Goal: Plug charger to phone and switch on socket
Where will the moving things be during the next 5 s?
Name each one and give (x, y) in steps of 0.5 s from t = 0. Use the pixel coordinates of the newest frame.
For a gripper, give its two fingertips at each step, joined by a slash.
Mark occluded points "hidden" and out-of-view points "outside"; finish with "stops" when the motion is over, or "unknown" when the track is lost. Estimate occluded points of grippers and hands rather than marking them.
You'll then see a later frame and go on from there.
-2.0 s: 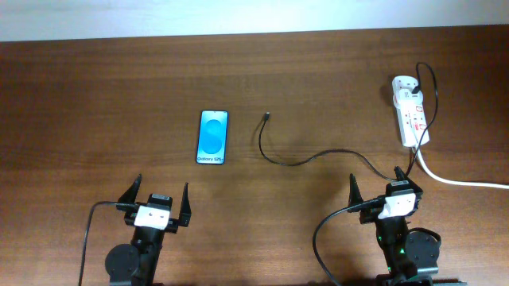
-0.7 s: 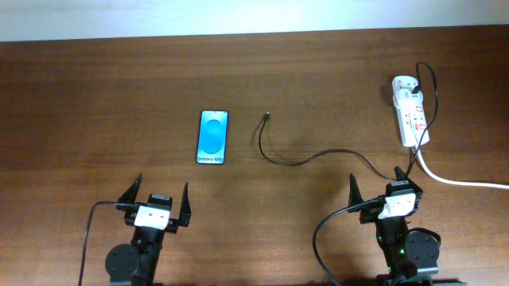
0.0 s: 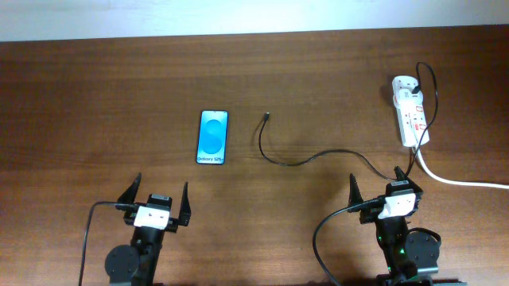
phone with blue screen: (212, 137) (212, 137) (212, 137) (212, 137) (212, 137) (212, 137) (213, 137) (214, 129) (212, 124) (209, 117) (238, 109)
robot's left gripper: (141, 176)/(185, 184) (135, 162)/(182, 172) (158, 80)/(196, 86) (179, 88)/(215, 89) (193, 114)/(228, 113) (194, 136)/(229, 137) (197, 139)/(231, 140) (202, 137)/(228, 138) (201, 126)/(229, 125) (199, 125)/(223, 109) (241, 123)/(253, 95)
robot's right gripper: (352, 175)/(394, 168) (357, 166)/(404, 152) (343, 123)/(384, 109) (326, 120)/(360, 112) (326, 122)/(360, 115) (326, 124)/(360, 117) (325, 125)/(359, 118) (325, 125)/(359, 118) (325, 125)/(359, 118) (318, 116)/(350, 122) (302, 106)/(333, 112)

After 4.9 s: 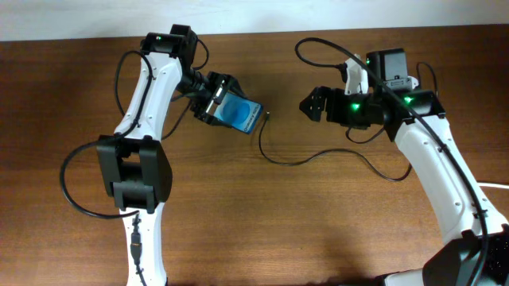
phone with blue screen: (234, 111) (257, 102) (235, 109) (228, 114) (240, 114) (277, 96) (326, 91) (317, 69) (285, 54) (272, 57) (284, 48)
robot's left gripper: (232, 124)/(246, 98) (254, 115)/(263, 83) (235, 122)/(246, 94) (223, 128)/(232, 102) (229, 130)/(239, 104) (236, 115)/(236, 115) (246, 95)/(250, 92) (261, 79)/(265, 72) (270, 50)/(275, 41) (267, 41)/(270, 32) (270, 43)/(273, 34)
robot's right gripper: (302, 106)/(333, 113) (311, 103)/(344, 112) (277, 103)/(308, 107) (237, 115)/(251, 118) (238, 116)/(245, 118) (257, 112)/(258, 112) (381, 74)/(381, 74) (312, 84)/(312, 84) (290, 61)/(290, 62) (278, 62)/(278, 63) (288, 58)/(288, 58)

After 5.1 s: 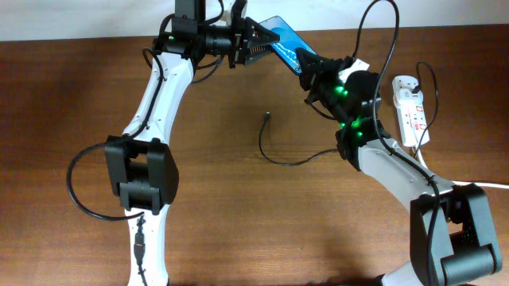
phone with blue screen: (288, 46) (283, 49) (281, 44) (260, 48) (219, 66) (211, 71) (210, 72) (210, 72) (210, 72) (217, 68) (227, 68)
robot's left gripper: (275, 46)/(278, 37) (286, 47)/(289, 41) (286, 39)/(288, 36) (251, 28)/(251, 27) (215, 63)/(216, 61) (215, 64)/(216, 63) (215, 66)/(216, 64) (216, 67)/(216, 66) (216, 67)/(216, 66) (231, 62)/(231, 61) (254, 65)/(254, 64)
robot's right gripper: (297, 53)/(297, 54) (290, 57)/(290, 58) (288, 55)/(288, 56) (308, 57)/(314, 83) (289, 84)/(326, 89) (273, 103)/(299, 109) (265, 118)/(272, 121) (260, 121)/(267, 124) (261, 124)/(261, 124) (305, 124)/(306, 124) (252, 136)/(252, 136)

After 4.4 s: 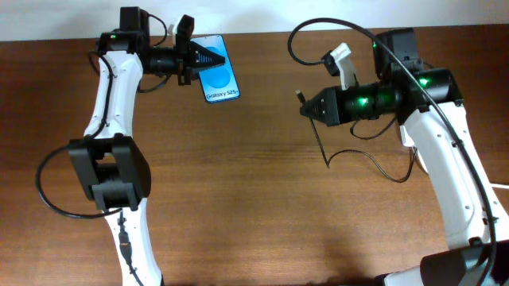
phone with blue screen: (215, 68) (225, 68) (235, 68) (245, 68) (244, 68) (244, 68) (243, 67) (244, 67) stops
black charger cable: (369, 156) (361, 155) (352, 154) (344, 153) stops
robot's left gripper: (224, 61)/(224, 60) (254, 68)/(254, 67) (254, 61)/(254, 60) (255, 61)/(255, 60) (254, 61)/(254, 60) (254, 61)/(254, 60) (254, 60)/(254, 59) (256, 61)/(256, 60) stops
robot's right gripper: (303, 111)/(303, 111) (265, 133)/(265, 133) (249, 126)/(249, 126) stops

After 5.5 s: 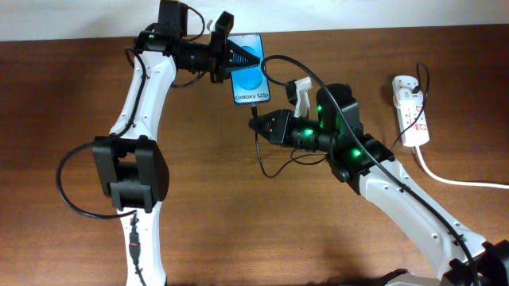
phone with blue screen: (248, 69) (248, 69) (249, 76) (254, 81) (245, 87) (240, 108) (239, 115) stops
robot's left gripper: (258, 61)/(258, 60) (258, 61)/(258, 60) (262, 65)/(262, 64) (265, 74)/(265, 73) (249, 83)/(250, 82) (248, 109)/(249, 108) (238, 113)/(251, 109) (212, 113)/(240, 110) (153, 50)/(199, 52) stops
robot's right gripper: (252, 124)/(252, 124) (252, 124)/(252, 124) (251, 124)/(251, 124) (254, 119)/(259, 121) (274, 123)/(298, 132) (283, 132)/(311, 141) (283, 133)/(312, 142) (284, 135)/(312, 143) (339, 117)/(387, 120) (381, 105)/(436, 109) (365, 169)/(407, 166)

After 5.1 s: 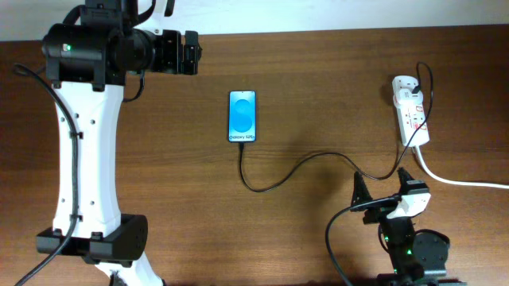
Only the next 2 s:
robot's left gripper: (153, 50)/(199, 53) (153, 50)/(199, 53) (145, 74)/(193, 84) (144, 169)/(188, 180) (147, 176)/(190, 186)

